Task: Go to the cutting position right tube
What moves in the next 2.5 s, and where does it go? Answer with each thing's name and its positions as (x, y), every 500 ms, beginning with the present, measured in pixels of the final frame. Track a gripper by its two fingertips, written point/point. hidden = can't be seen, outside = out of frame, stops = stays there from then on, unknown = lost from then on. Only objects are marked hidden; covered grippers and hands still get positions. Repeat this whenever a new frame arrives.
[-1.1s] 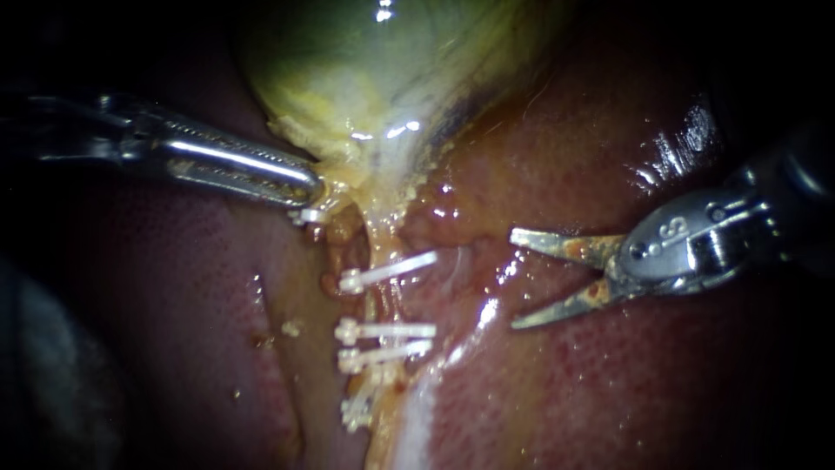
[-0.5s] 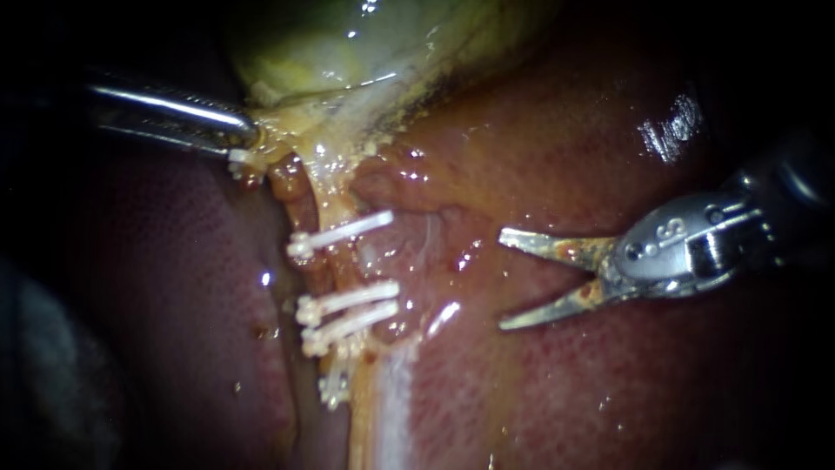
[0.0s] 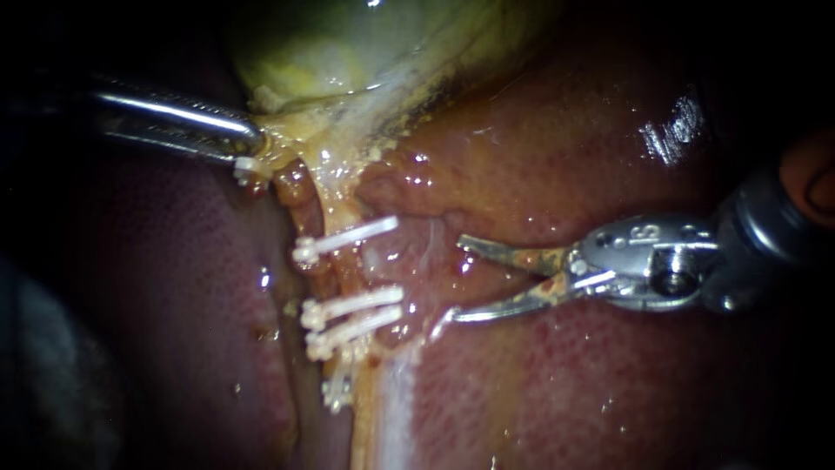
tube with white clips: (350, 286) (350, 286) (351, 287) (351, 287) (339, 287) (326, 298)
right gripper: (459, 240)/(446, 317) (416, 242)/(396, 310) (372, 245)/(346, 302) (314, 252)/(287, 311) (254, 248)/(252, 311) (222, 277)/(226, 347)

